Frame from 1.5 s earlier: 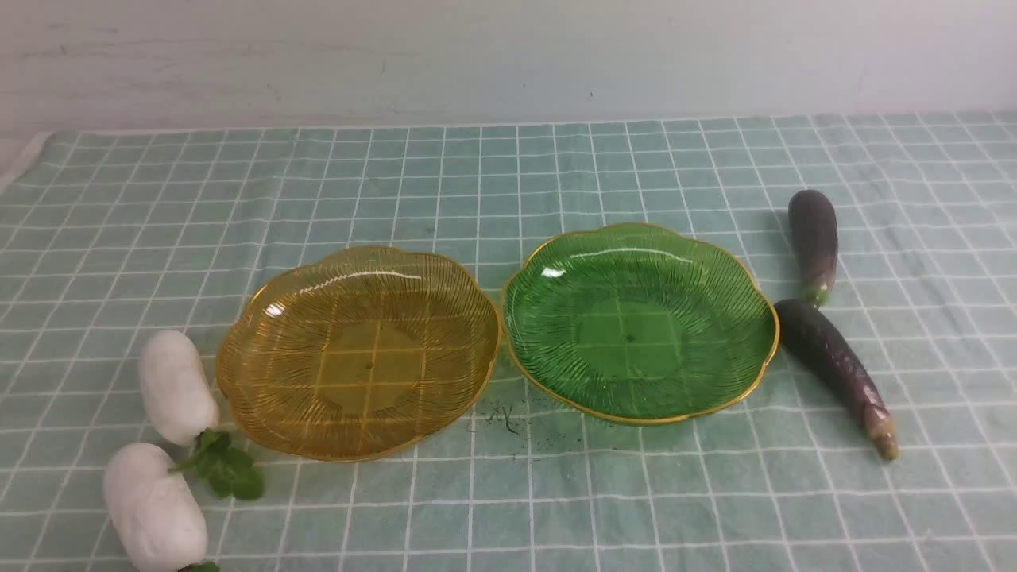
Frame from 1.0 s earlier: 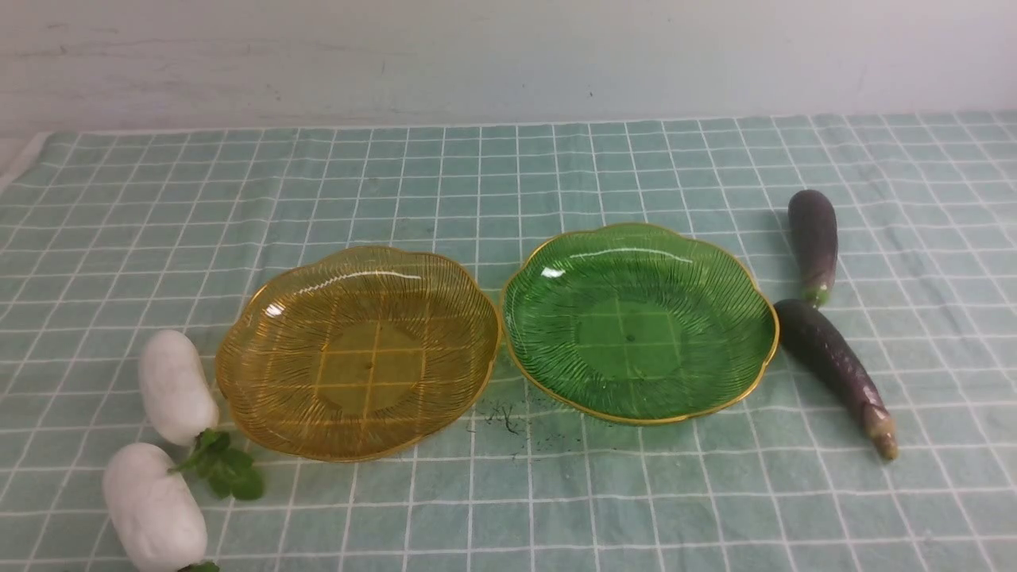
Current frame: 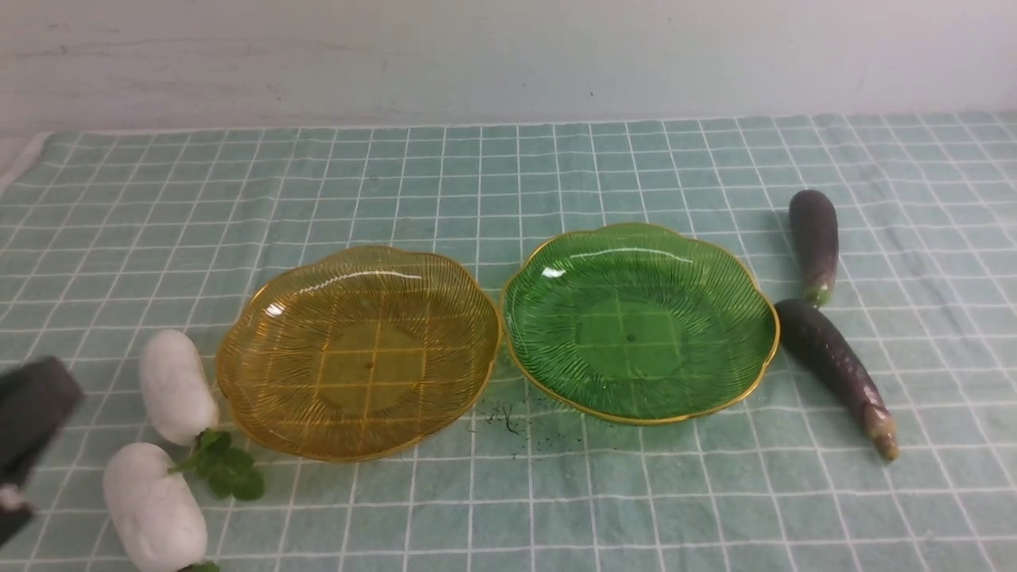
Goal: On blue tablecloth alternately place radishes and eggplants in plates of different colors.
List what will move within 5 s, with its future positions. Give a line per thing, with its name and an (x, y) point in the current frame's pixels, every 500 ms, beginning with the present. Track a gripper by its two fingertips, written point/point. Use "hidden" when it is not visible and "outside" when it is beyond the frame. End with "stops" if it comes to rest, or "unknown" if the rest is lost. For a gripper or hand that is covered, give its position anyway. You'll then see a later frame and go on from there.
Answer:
white radish with green leaves: (160, 516) (160, 516) (160, 516) (165, 493) (186, 378) (238, 322) (338, 355) (351, 365) stops
white radish with green leaves: (189, 407) (189, 407) (189, 407) (189, 407) (189, 407) (189, 407) (189, 407) (189, 407) (189, 407) (162, 403) (212, 336)
robot's left gripper: (70, 382)/(70, 382) (120, 540)/(123, 540) (118, 510)/(139, 502) (97, 529)/(187, 488) (114, 527)/(177, 497) (262, 280)/(314, 261) (302, 332)/(366, 310) (131, 329)/(136, 327) (104, 358)/(149, 337) (132, 391)/(177, 369) (147, 212)/(196, 201)
robot's right gripper: outside outside (994, 357)/(994, 357) (954, 381)/(954, 381) (968, 355)/(968, 355) (977, 339)/(977, 339) (975, 339)/(975, 339) (975, 340)/(975, 340) (973, 344)/(973, 344) (974, 343)/(974, 343) (997, 331)/(997, 331)

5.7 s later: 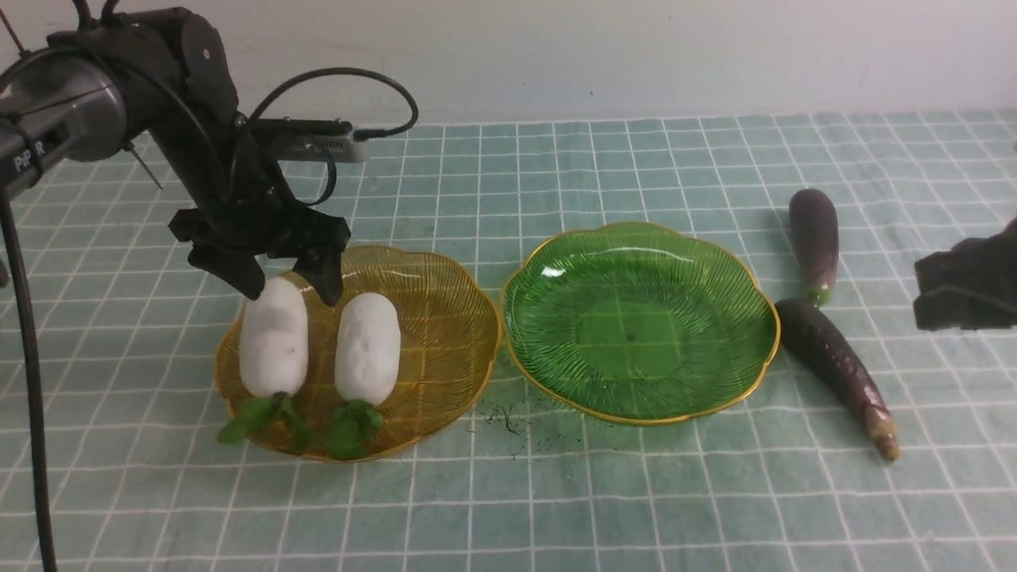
curved eggplant with tan stem: (839, 370) (773, 333) (706, 296) (651, 271) (639, 294) (627, 316) (618, 334) stops
eggplant with green stem: (814, 243) hidden hidden hidden hidden hidden (832, 194) (774, 249) (716, 304) (706, 323) (710, 323)
robot's left gripper: (265, 291)/(331, 298) (246, 188)/(246, 188) (183, 367)/(183, 367) (196, 382)/(196, 382) (193, 394)/(193, 394) (187, 413)/(187, 413) (187, 414)/(187, 414) (174, 404)/(174, 404) (169, 401)/(169, 401) (111, 391)/(111, 391) (112, 377)/(112, 377)
robot's right gripper: (924, 316)/(958, 316) (815, 390)/(883, 382) (845, 314)/(879, 317) (625, 317)/(661, 323) (737, 174)/(802, 176) (825, 200)/(880, 212) (826, 177)/(867, 186) (718, 294)/(761, 291) (686, 319)/(754, 314) (906, 134)/(962, 126) outside

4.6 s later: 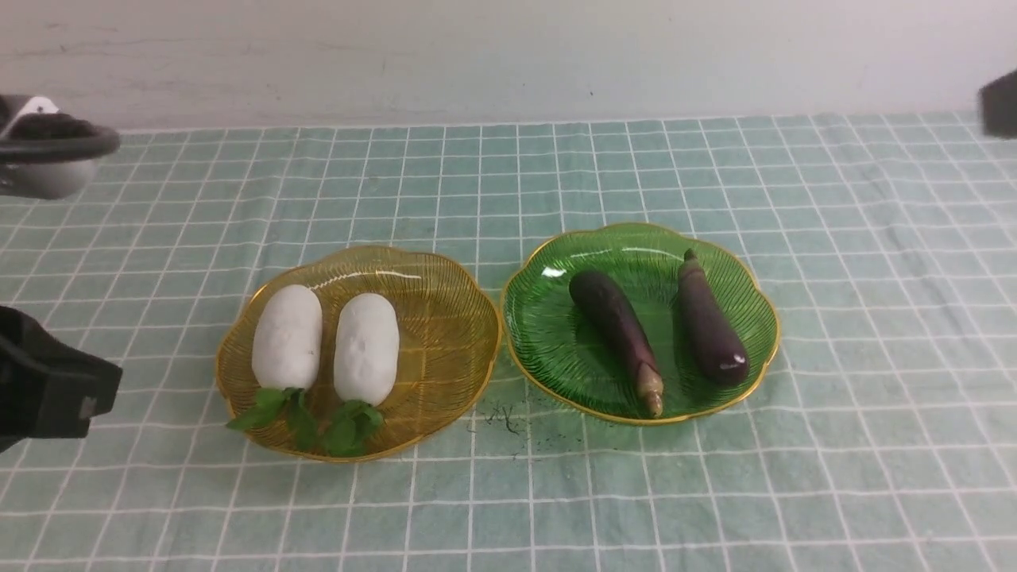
robot's left gripper: (103, 387)/(103, 387) (118, 391)/(118, 391) (42, 439)/(42, 439) outside (17, 505)/(17, 505) outside stops
robot's right gripper: (989, 111)/outside outside outside outside outside outside outside outside outside stops

